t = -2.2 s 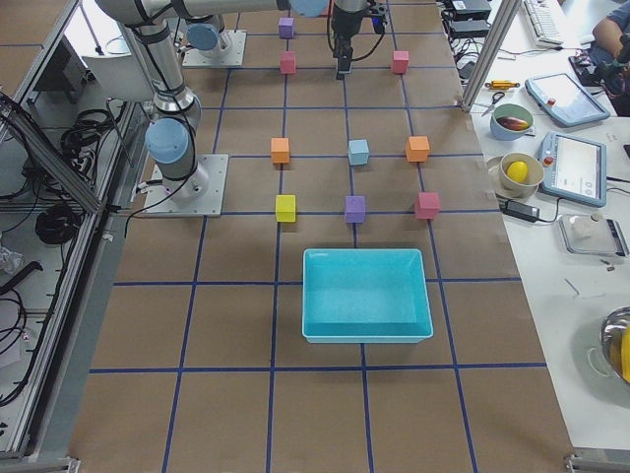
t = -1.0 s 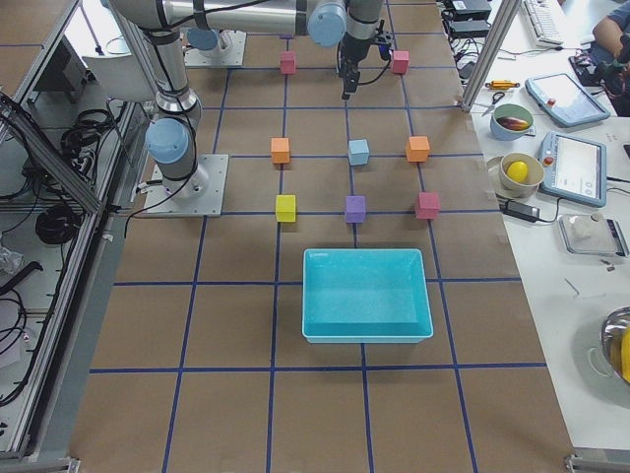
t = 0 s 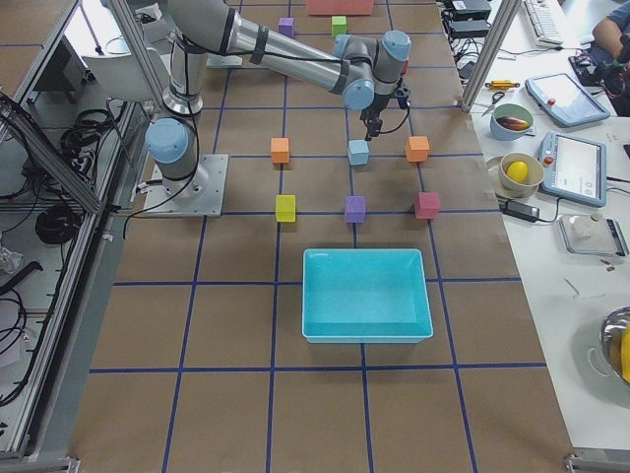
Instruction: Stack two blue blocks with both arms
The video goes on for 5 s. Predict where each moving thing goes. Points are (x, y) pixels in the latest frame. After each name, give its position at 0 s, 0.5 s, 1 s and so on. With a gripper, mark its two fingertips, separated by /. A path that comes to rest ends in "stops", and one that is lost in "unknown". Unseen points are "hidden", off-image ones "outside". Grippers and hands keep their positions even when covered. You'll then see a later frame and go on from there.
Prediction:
light blue block: (358, 152) (358, 152) (358, 152) (357, 152) (366, 142) (379, 127) (393, 110) (400, 100) stops
robot's left gripper: outside outside outside outside outside outside outside outside outside outside outside/(346, 8)
robot's right gripper: (363, 119)/(367, 139) (355, 130)/(360, 149) (352, 138)/(359, 157) (352, 143)/(358, 160) (360, 141)/(363, 152) (382, 113)/(384, 124) (396, 95)/(398, 106) (398, 97)/(399, 108) (397, 97)/(399, 107) (394, 98)/(396, 109) (396, 87)/(399, 105)

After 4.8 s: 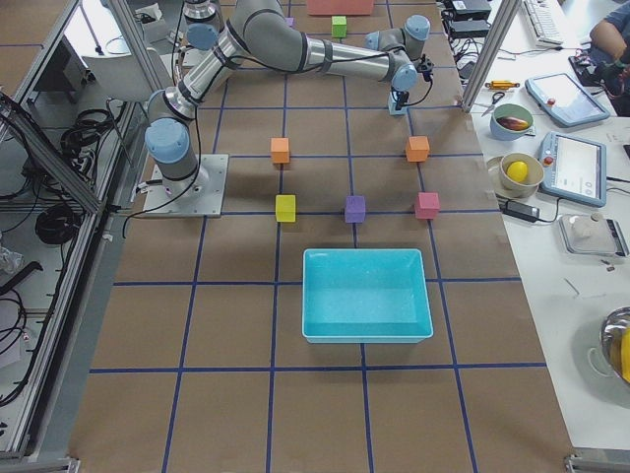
light blue block: hidden (344, 62) (344, 62) (344, 62) (347, 62) (371, 61) (394, 60) (399, 69) (403, 79) (402, 86) (400, 89)
robot's left gripper: outside (349, 16)/(351, 27) (351, 41)/(353, 53) (345, 51)/(346, 64) (343, 57)/(344, 66) (361, 51)/(363, 57) (390, 53)/(393, 59) (400, 72)/(402, 79) (400, 79)/(403, 86) (399, 82)/(402, 89) (397, 86)/(401, 93)
robot's right gripper: (395, 92)/(398, 109) (395, 79)/(398, 97) (392, 77)/(396, 96) (362, 64)/(366, 85) (342, 62)/(346, 83) (341, 61)/(344, 81) (336, 64)/(338, 84) (334, 67)/(337, 87) stops

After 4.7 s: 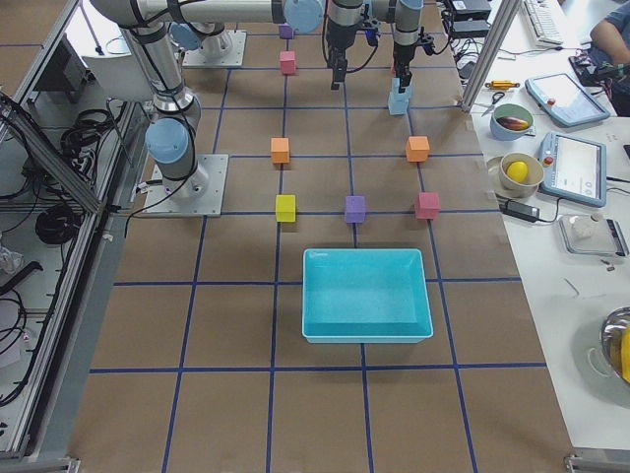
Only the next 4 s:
robot's left gripper: (399, 83)/(402, 90) (397, 88)/(400, 95) (396, 84)/(401, 98) (396, 69)/(402, 83) (388, 19)/(391, 32) outside outside outside outside

